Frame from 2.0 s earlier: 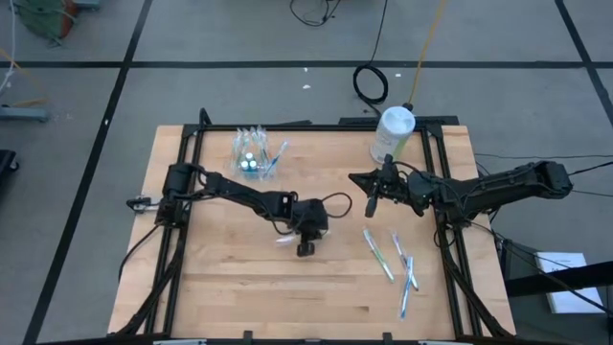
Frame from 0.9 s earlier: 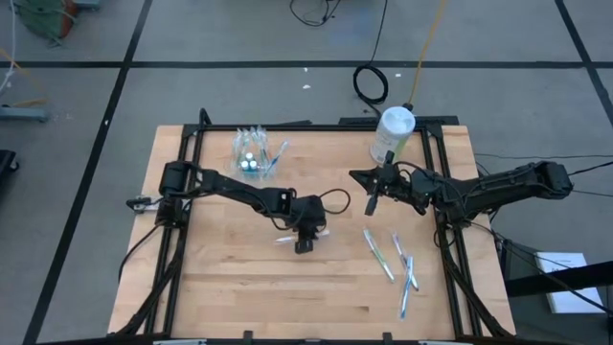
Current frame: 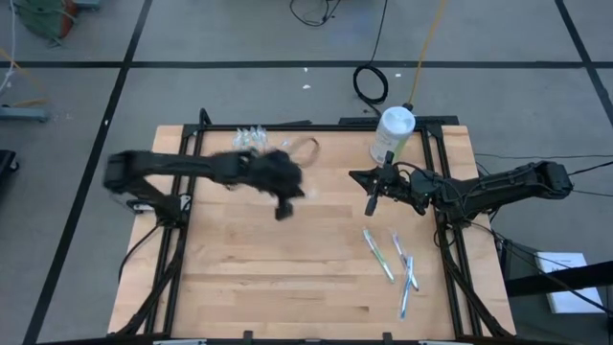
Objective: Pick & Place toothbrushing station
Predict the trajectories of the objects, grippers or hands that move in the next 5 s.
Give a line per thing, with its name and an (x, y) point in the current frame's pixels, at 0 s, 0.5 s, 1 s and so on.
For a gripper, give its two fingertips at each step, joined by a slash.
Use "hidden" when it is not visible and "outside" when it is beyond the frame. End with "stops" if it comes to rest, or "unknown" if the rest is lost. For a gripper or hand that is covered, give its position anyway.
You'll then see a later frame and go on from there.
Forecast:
white toothbrush: (286, 196) (257, 163) (246, 158) (236, 153) stops
robot's left gripper: (305, 198)/(305, 198) (263, 146)/(263, 146) (239, 140)/(240, 140) (233, 147)/(233, 147) (229, 149)/(230, 150) (227, 145)/(236, 150) (241, 150)/(249, 158) (249, 157)/(254, 166) stops
robot's right gripper: (349, 172)/(349, 172) (349, 172)/(349, 172) (349, 172)/(349, 172) (349, 172)/(349, 172) (349, 172)/(349, 172) (349, 172)/(349, 172) (349, 172)/(349, 172) (349, 177)/(349, 176) (353, 205)/(354, 201) (374, 250)/(377, 248) (410, 263)/(416, 262)

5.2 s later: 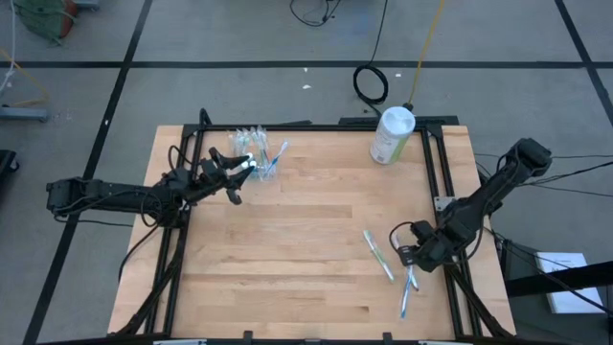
blue toothbrush: (406, 287) (405, 287) (403, 286) (410, 283) (365, 235) (328, 206) (309, 193) (306, 192) (303, 192) (271, 172) (238, 151)
purple toothbrush: (405, 262) (402, 263) (396, 262) (387, 262) (375, 259) stops
robot's left gripper: (249, 157)/(254, 166) (249, 156)/(254, 166) (249, 157)/(254, 166) (247, 154)/(252, 163) (247, 154)/(252, 163) (262, 165)/(264, 176) (295, 183)/(297, 194) (311, 187)/(313, 198) (307, 188)/(308, 190) (269, 160)/(269, 160) (227, 143)/(228, 143)
robot's right gripper: (414, 261)/(420, 260) (408, 257)/(413, 256) (397, 257)/(402, 255) (392, 254)/(393, 254) (358, 218)/(358, 218) (328, 183)/(328, 183) (304, 183)/(304, 183) (304, 183)/(304, 183) (304, 187)/(304, 185) (306, 198)/(308, 190) (308, 200)/(310, 192)

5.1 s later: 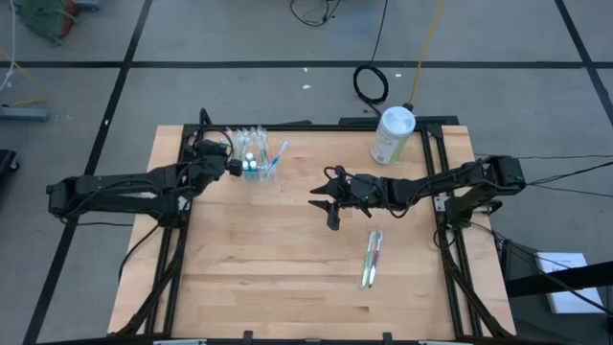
green toothbrush: (369, 259) (369, 259) (369, 259) (369, 259) (367, 258) (365, 255) (346, 237) (311, 194) (284, 165) (263, 153) (265, 158)
purple toothbrush: (375, 258) (375, 258) (375, 258) (375, 258) (376, 258) (377, 258) (385, 255) (390, 253) stops
robot's left gripper: (225, 143)/(227, 144) (227, 148)/(230, 149) (225, 148)/(234, 152) (230, 145)/(239, 150) (235, 149)/(243, 155) (235, 149)/(244, 155) (235, 149)/(244, 154) (238, 143)/(247, 149) (240, 146)/(249, 152) stops
robot's right gripper: (308, 200)/(310, 192) (308, 199)/(310, 191) (313, 208)/(315, 199) (339, 242)/(343, 233) (364, 250)/(372, 244) (362, 242)/(366, 238) (343, 240)/(343, 239) (313, 187)/(313, 187) (276, 148)/(276, 148) (263, 145)/(263, 145) (265, 159)/(265, 158)

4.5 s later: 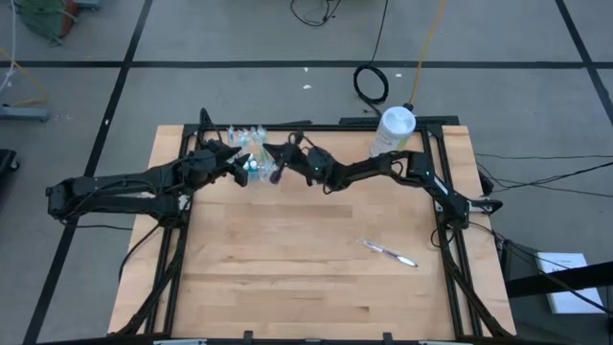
purple toothbrush: (390, 253) (390, 253) (390, 253) (390, 253) (390, 253) (379, 252) (354, 253) (349, 254) (349, 253) (346, 247) (331, 228)
robot's left gripper: (241, 147)/(249, 153) (241, 147)/(250, 154) (241, 147)/(250, 154) (241, 148)/(249, 154) (242, 149)/(250, 155) (242, 149)/(250, 155) (242, 149)/(250, 155) (242, 149)/(250, 155) (242, 149)/(250, 155) (242, 149)/(250, 155) (264, 169)/(265, 181)
robot's right gripper: (263, 145)/(263, 145) (265, 159)/(265, 158) (274, 162)/(277, 155) (335, 215)/(338, 206) (373, 247)/(377, 238) (364, 258)/(364, 251) (341, 254)/(341, 254) (336, 248)/(336, 245) (343, 258)/(342, 246) (341, 253)/(341, 252) (304, 202)/(304, 202)

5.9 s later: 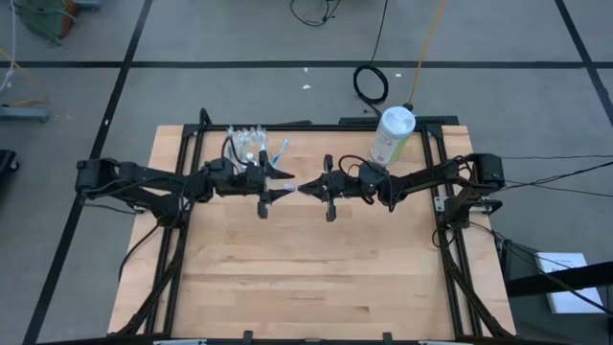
purple toothbrush: (304, 193) (303, 193) (291, 186) (257, 168) (225, 150) (230, 150) stops
robot's left gripper: (294, 176)/(294, 189) (294, 181)/(294, 188) (293, 182)/(293, 183) (250, 161)/(250, 161) (220, 141)/(221, 141) (230, 149)/(231, 150) (229, 149)/(231, 150) (221, 142)/(230, 147) (215, 143)/(222, 149) (204, 139)/(211, 147) (188, 147)/(193, 156)
robot's right gripper: (299, 188)/(299, 188) (299, 188)/(299, 188) (299, 193)/(298, 188) (299, 191)/(300, 181) (299, 191)/(300, 180) (299, 191)/(300, 181) (299, 191)/(300, 181) (299, 192)/(300, 181) (334, 187)/(335, 175) (356, 176)/(357, 164) (376, 181)/(376, 169)

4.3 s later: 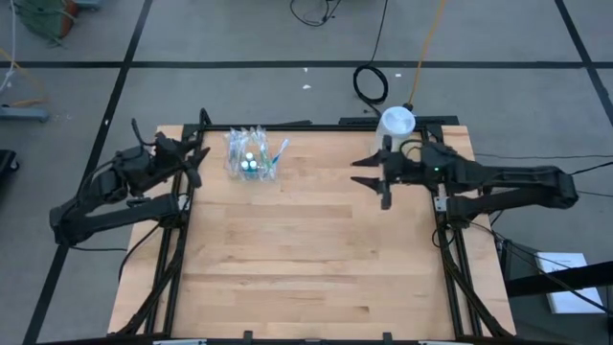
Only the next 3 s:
robot's left gripper: (205, 140)/(211, 147) (198, 143)/(203, 152) (195, 150)/(199, 160) (221, 159)/(223, 169) (228, 161)/(231, 171) stops
robot's right gripper: (350, 177)/(351, 165) (366, 181)/(366, 169) (386, 185)/(386, 173) (384, 195)/(383, 185) (381, 199)/(380, 189) stops

